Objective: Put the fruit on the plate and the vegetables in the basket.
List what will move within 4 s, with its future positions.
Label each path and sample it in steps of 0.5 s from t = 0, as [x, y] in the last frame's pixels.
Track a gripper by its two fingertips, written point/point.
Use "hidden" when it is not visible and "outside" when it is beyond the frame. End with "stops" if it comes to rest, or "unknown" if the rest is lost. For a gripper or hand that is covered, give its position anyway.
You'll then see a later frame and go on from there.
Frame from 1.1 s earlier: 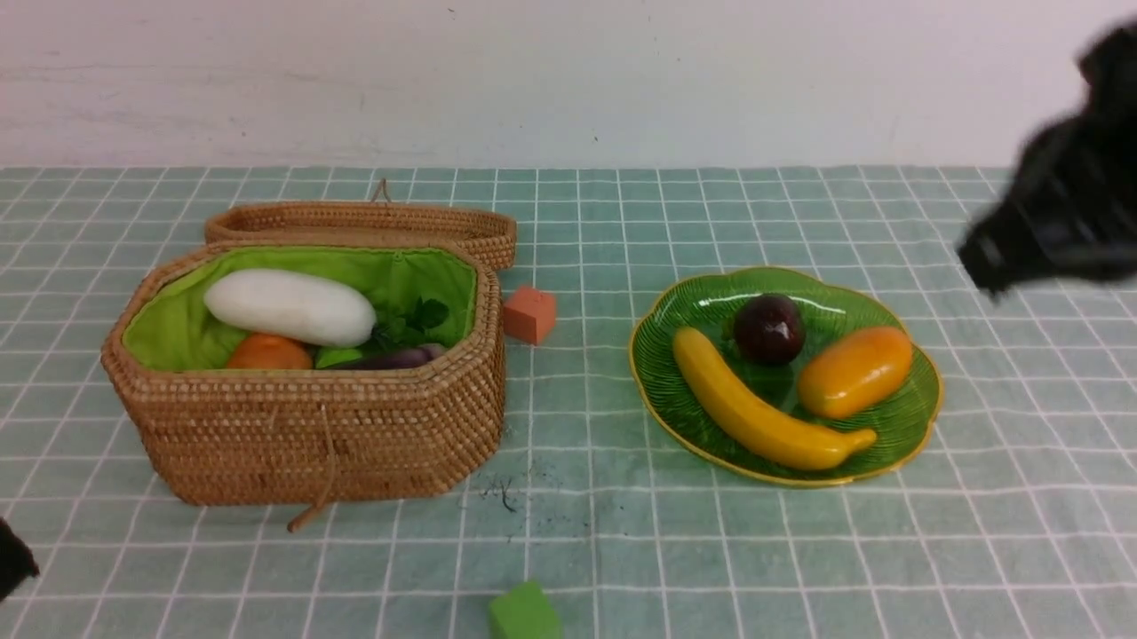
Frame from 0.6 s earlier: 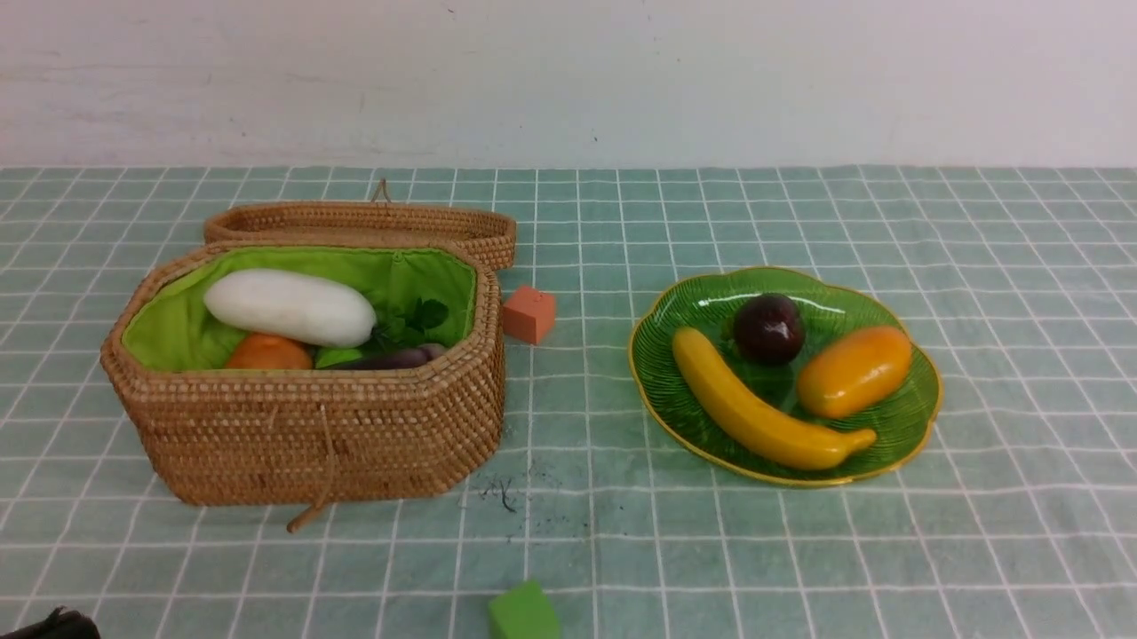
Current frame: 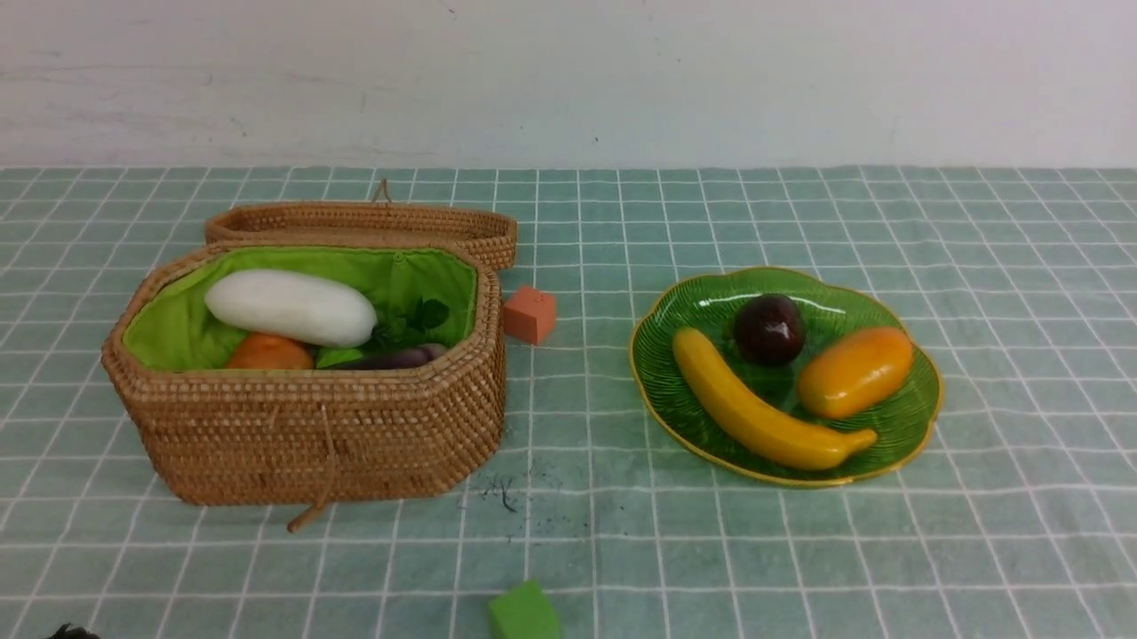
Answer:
robot's left gripper: outside outside outside outside [3, 561]/[3, 561] outside stops

